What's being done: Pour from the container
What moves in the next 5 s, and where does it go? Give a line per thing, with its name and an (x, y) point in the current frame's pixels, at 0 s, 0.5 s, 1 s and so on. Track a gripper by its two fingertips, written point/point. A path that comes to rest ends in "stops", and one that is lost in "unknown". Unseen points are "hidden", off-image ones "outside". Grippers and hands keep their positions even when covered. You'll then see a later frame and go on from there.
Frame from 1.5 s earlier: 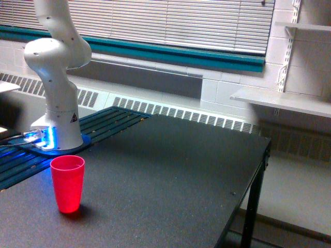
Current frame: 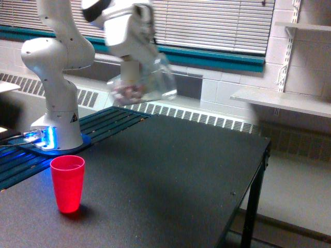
clear plastic cup: (143, 83) (81, 105) (61, 120) (35, 128) (14, 139) (27, 142) (28, 138) (28, 135) (29, 131) (30, 132) (34, 132)
small red and white pieces: (129, 94) (66, 113) (46, 124) (20, 131) (3, 142) (14, 143) (15, 140) (15, 137) (16, 133) (18, 133) (28, 135)
gripper: (145, 87)/(146, 88) (76, 108)/(79, 109) (63, 122)/(65, 123) (36, 127)/(38, 128) (9, 138)/(12, 139) (21, 142)/(23, 143) (34, 139)/(35, 140) (29, 128)/(31, 129) (28, 131)/(29, 132) (28, 131)/(29, 132) (34, 131)/(35, 132)

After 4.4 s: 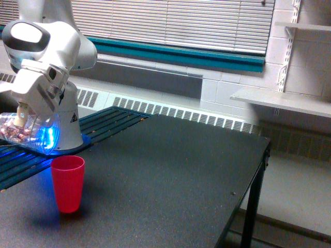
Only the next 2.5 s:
clear plastic cup: (29, 132) (34, 132) (37, 132) (36, 130) (37, 128) (37, 126)
small red and white pieces: (17, 133) (22, 132) (51, 146) hidden hidden hidden
red plastic cup: (68, 183) (68, 183) (68, 183) (83, 183) (77, 185) (72, 187)
gripper: (28, 131)/(29, 132) (33, 131)/(34, 132) (37, 132)/(38, 133) (36, 130)/(36, 131) (36, 128)/(37, 129) (40, 123)/(41, 124)

